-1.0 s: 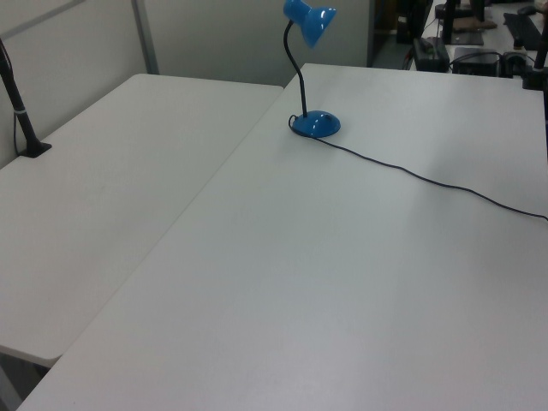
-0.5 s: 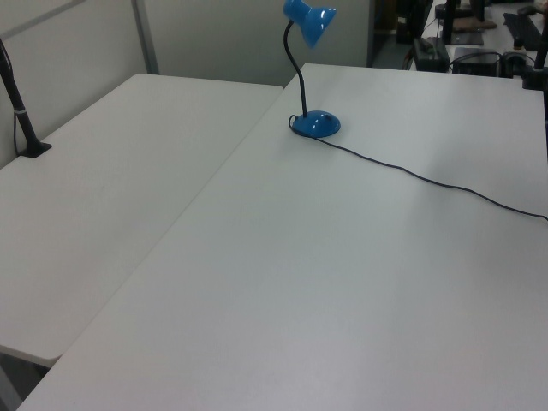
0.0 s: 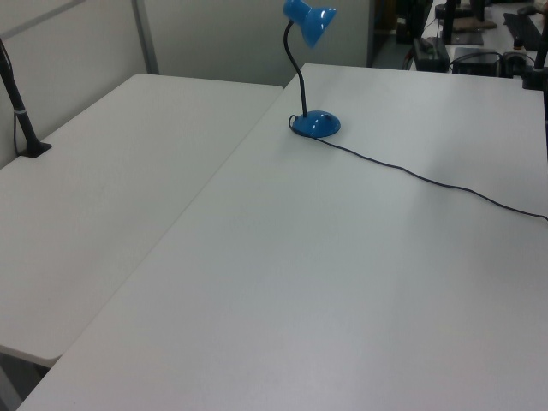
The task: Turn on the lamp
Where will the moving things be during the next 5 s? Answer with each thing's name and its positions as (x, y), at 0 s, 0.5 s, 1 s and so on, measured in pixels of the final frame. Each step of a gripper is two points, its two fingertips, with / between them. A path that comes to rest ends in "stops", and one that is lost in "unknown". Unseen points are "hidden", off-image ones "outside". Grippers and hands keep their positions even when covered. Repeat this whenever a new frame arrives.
gripper: (417, 24)/(402, 34) (417, 24)/(402, 34) (414, 26)/(400, 36) (406, 34)/(397, 42) (379, 59)/(378, 60) (360, 78)/(360, 78) (347, 90)/(347, 91) (340, 100)/(340, 100) (335, 101)/(335, 102) (334, 104)/(334, 105) (332, 110)/(332, 110)

